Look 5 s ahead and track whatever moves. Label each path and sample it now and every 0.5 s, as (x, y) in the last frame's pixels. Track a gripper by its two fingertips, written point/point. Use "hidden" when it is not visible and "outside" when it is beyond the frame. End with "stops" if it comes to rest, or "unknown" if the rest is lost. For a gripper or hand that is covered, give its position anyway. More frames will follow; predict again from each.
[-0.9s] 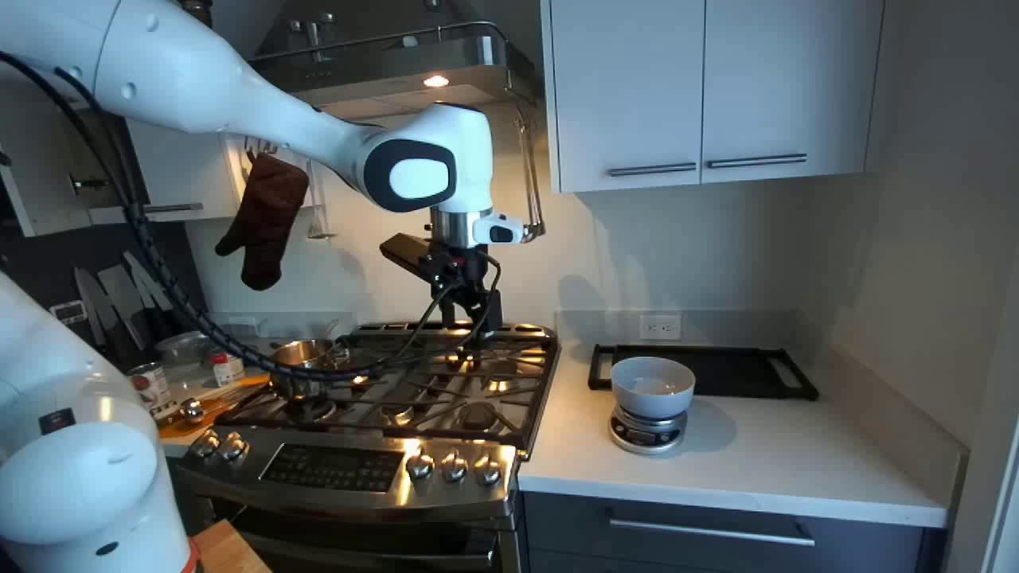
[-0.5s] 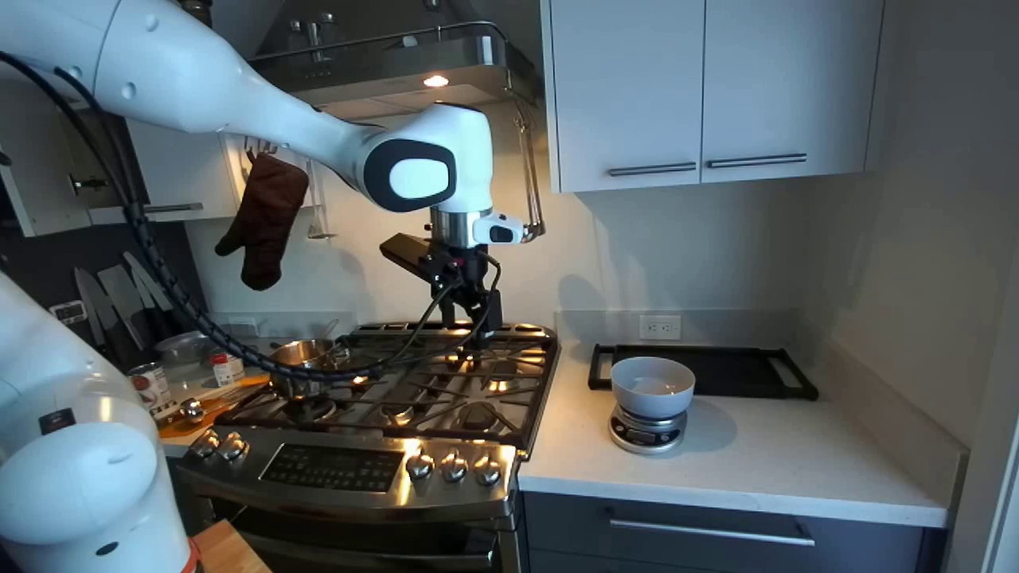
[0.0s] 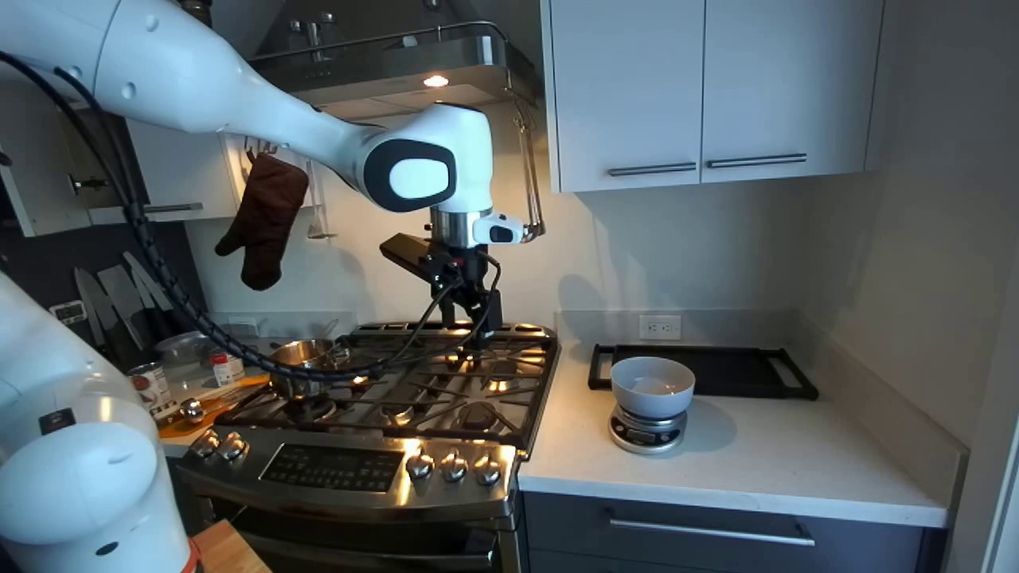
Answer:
gripper: (483, 349)/(451, 329) (507, 348)/(475, 333) (548, 380)/(516, 369) (580, 400)/(556, 392) (585, 407)/(579, 405) (602, 413)/(601, 413) (606, 419)/(606, 419) (606, 419)/(606, 419) (608, 424)/(608, 424) (615, 427)/(615, 427) (621, 430)/(621, 430)

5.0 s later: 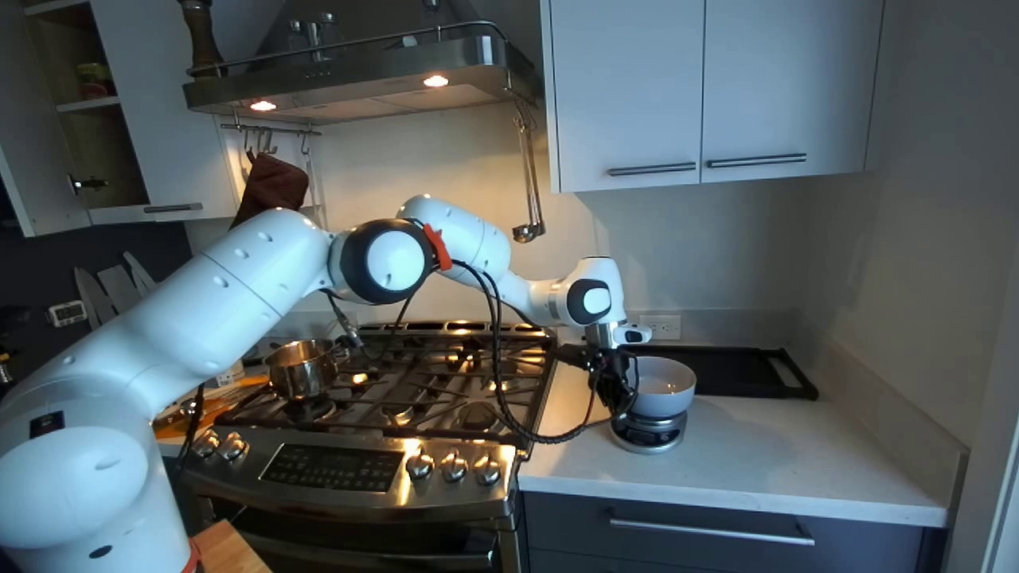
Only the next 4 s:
gripper: (621, 430)/(621, 430) (621, 430)/(621, 430) (621, 430)/(621, 430) (621, 430)/(621, 430) (621, 430)/(621, 430) (623, 430)/(622, 430) (626, 428)/(626, 428) (617, 399)/(615, 399) (605, 368)/(585, 361)

